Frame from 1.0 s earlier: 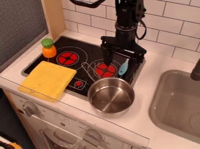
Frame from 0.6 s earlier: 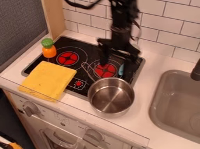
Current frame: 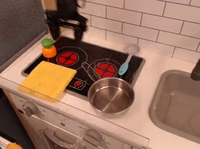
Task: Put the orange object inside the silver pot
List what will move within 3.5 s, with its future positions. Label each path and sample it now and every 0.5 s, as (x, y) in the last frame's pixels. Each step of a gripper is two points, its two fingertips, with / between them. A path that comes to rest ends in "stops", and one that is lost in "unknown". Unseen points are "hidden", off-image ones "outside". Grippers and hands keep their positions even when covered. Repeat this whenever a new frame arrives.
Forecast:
orange toy with green top: (49, 49) (49, 49) (50, 49) (57, 41) (78, 41) (107, 60) (121, 86) (124, 95)
silver pot with wire handle: (111, 96) (111, 96) (111, 96) (111, 96) (111, 96) (111, 96) (112, 95) (117, 96)
black robot gripper: (55, 39)/(78, 41) (39, 42)/(61, 43) (41, 52)/(60, 53) (49, 44)/(66, 46) (69, 44)/(87, 46) (98, 64)/(116, 68) (112, 87)/(129, 94) (115, 94)/(132, 104)

